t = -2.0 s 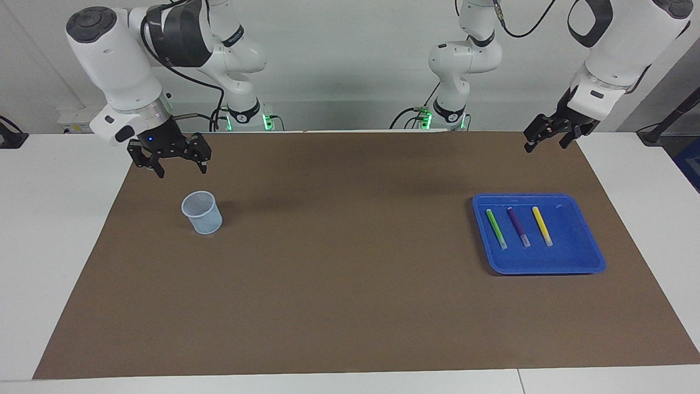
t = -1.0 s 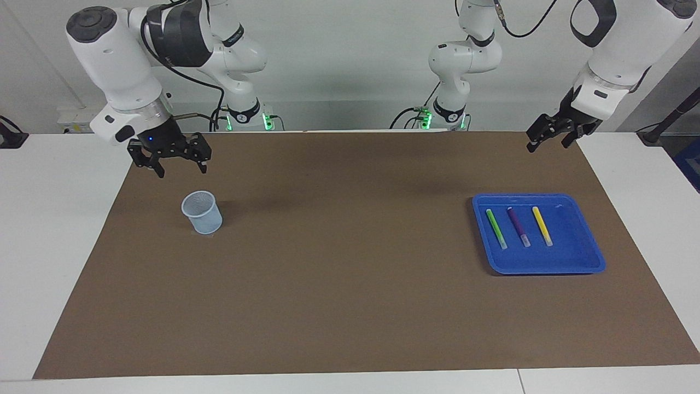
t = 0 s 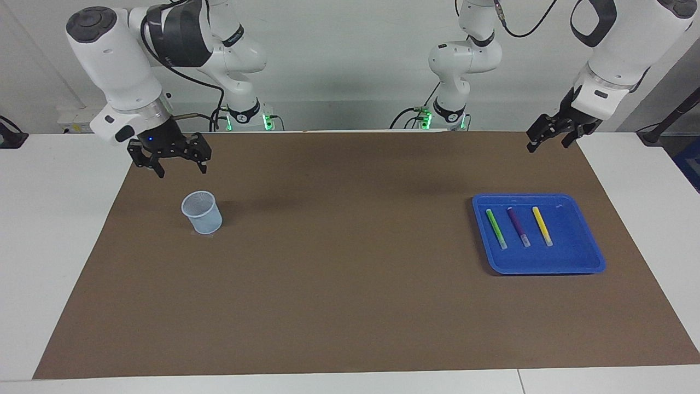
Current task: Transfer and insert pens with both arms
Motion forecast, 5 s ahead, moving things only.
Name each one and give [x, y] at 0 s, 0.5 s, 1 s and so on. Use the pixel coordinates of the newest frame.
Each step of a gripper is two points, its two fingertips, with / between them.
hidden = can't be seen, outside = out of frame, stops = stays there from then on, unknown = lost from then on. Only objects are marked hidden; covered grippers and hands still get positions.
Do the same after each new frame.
robot's left gripper: [532, 149]/[565, 144] [531, 152]/[563, 147] [520, 162]/[550, 158] [512, 175]/[541, 171] [508, 194]/[536, 189] [503, 210]/[530, 205] [499, 227]/[525, 222] [496, 236]/[520, 231] [494, 241]/[514, 237] [501, 240]/[506, 239] [500, 240]/[504, 239]
robot's right gripper: [164, 175]/[203, 171] [160, 170]/[200, 166] [159, 168]/[199, 164] [161, 167]/[201, 163] [167, 166]/[206, 161] [189, 168]/[224, 164] [228, 169]/[261, 164] [246, 175]/[278, 169] [270, 168]/[300, 162] [285, 169]/[315, 164] [301, 169]/[331, 165]

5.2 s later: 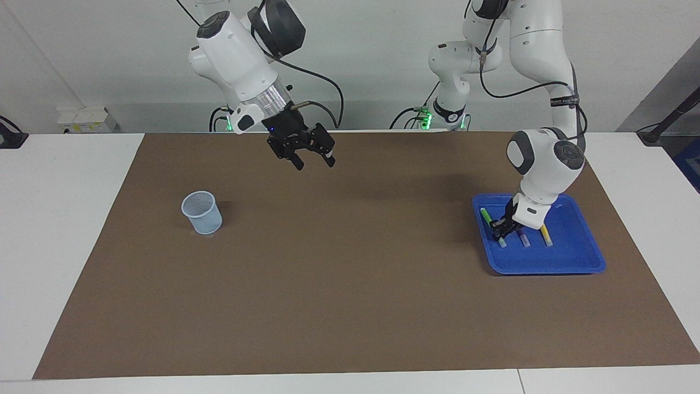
green pen: [493, 228] [495, 220] [481, 201] [456, 190] [434, 176] [430, 164] [421, 158] [420, 158] [421, 158] [421, 158] [413, 162]
robot's left gripper: [497, 239]/[501, 238] [501, 228]/[505, 227] [489, 214]/[491, 210] [458, 203]/[459, 199] [440, 188]/[440, 185] [436, 175]/[437, 171] [428, 171]/[428, 167] stops
robot's right gripper: [303, 168]/[332, 165] [322, 174]/[351, 169] [354, 179]/[382, 177] [367, 177]/[393, 174] [385, 165]/[410, 163] [397, 156]/[422, 152] [408, 145]/[433, 141] [410, 148]/[431, 145] [414, 152]/[425, 150] [414, 155]/[421, 154] [415, 155]/[420, 154]

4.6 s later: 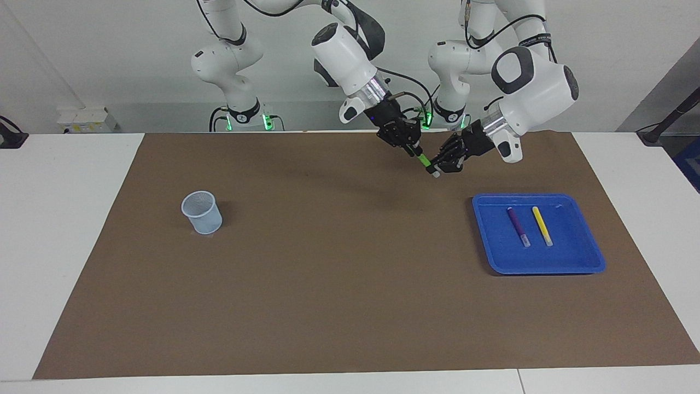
green pen: [421, 159] [411, 163] [399, 167] [339, 165] [255, 176] [203, 187] [198, 197] [201, 201] [204, 205] stops
robot's left gripper: [429, 172]/[430, 168] [427, 172]/[428, 167] [423, 173]/[426, 156] [426, 172]/[434, 162] [460, 173]/[477, 171] [498, 174]/[520, 175] [522, 187]/[544, 187] [523, 207]/[544, 206] [520, 222]/[541, 221] [517, 229]/[537, 228] [516, 235]/[533, 234]
robot's right gripper: [415, 155]/[420, 154] [414, 155]/[419, 154] [394, 164]/[399, 164] [327, 164]/[333, 163] [243, 178]/[250, 176] [194, 184]/[201, 182] [190, 192]/[197, 189] [196, 196]/[202, 193] [192, 196]/[205, 192] [196, 193]/[213, 187] [238, 185]/[256, 179]

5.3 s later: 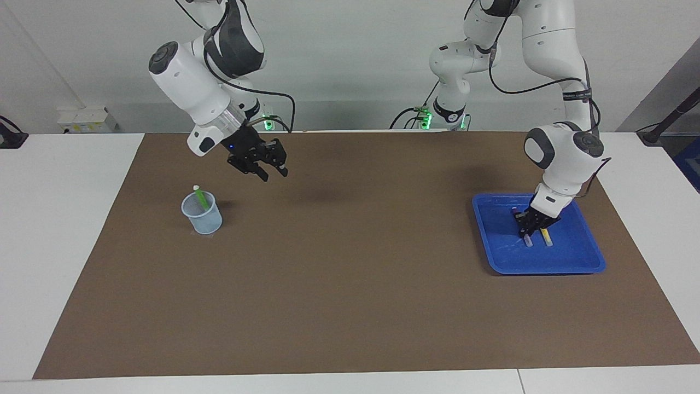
purple pen: [522, 227] [521, 225] [513, 219] [493, 208] [471, 196] [444, 182] [440, 171] [431, 160] stops
robot's left gripper: [522, 236]/[529, 235] [522, 235]/[527, 235] [516, 230]/[520, 229] [496, 217]/[500, 215] [476, 207]/[478, 204] [448, 194]/[449, 190] [444, 178]/[444, 174] [438, 170]/[437, 166] stops
robot's right gripper: [266, 179]/[284, 175] [306, 174]/[325, 172] [333, 174]/[358, 172] [349, 180]/[373, 179] [351, 179]/[375, 178] [372, 169]/[397, 164] [391, 159]/[414, 153] [403, 158]/[426, 152] [407, 157]/[428, 150] [409, 157]/[428, 152] [415, 156]/[426, 153]

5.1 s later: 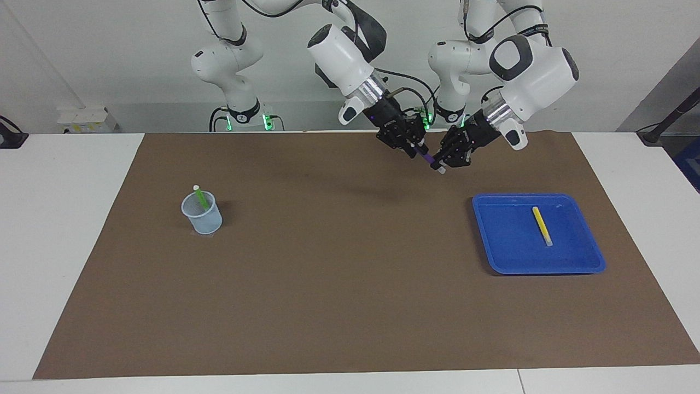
purple pen: [428, 158] [428, 158] [428, 158] [427, 159] [424, 162] [403, 176] [362, 185] [287, 183] [218, 188] [204, 191] [205, 196]
robot's left gripper: [434, 168]/[433, 164] [434, 168]/[433, 164] [434, 168]/[433, 164] [434, 169]/[433, 165] [432, 171]/[430, 162] [433, 172]/[429, 154] [437, 170]/[445, 159] [480, 169]/[497, 165] [513, 166]/[535, 166] [526, 187]/[547, 186] [536, 204]/[557, 202]
robot's right gripper: [417, 154]/[428, 151] [421, 153]/[427, 151] [421, 153]/[426, 152] [420, 155]/[425, 153] [413, 161]/[418, 160] [396, 172]/[402, 171] [360, 181]/[367, 180] [279, 178]/[286, 176] [210, 185]/[217, 182] [196, 185]/[203, 182] [201, 191]/[207, 189]

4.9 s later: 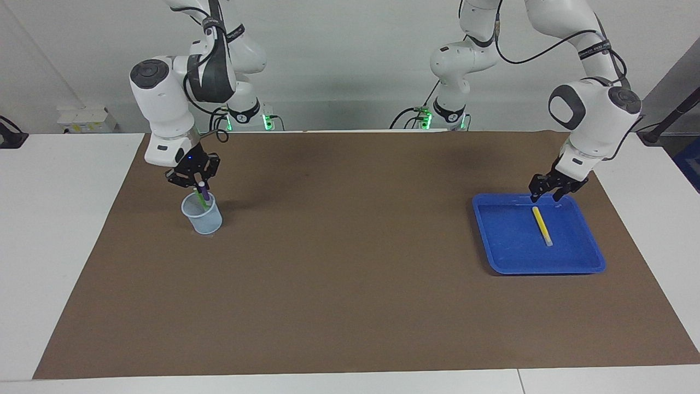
purple pen: [205, 194] [207, 206] [202, 217] stops
yellow pen: [542, 227] [542, 227] [542, 227] [542, 227] [543, 227] [542, 225] [537, 220] [521, 208] [496, 197] [468, 187] [458, 180]
robot's left gripper: [535, 200]/[556, 199] [533, 219]/[554, 218] [536, 227]/[558, 226] [538, 232]/[559, 232] [545, 235]/[550, 235] [545, 235]/[550, 235] [539, 230]/[544, 229] [523, 219]/[527, 217] [503, 207]/[505, 204] [474, 200]/[475, 196] [460, 183]/[459, 179]
robot's right gripper: [200, 191]/[207, 188] [198, 193]/[211, 187] [193, 194]/[216, 184] [206, 190]/[229, 180] [251, 178]/[277, 168] [275, 173]/[305, 164] [293, 171]/[322, 165] [326, 171]/[350, 169] [357, 169]/[375, 169] [384, 168]/[401, 166] [405, 157]/[425, 152]

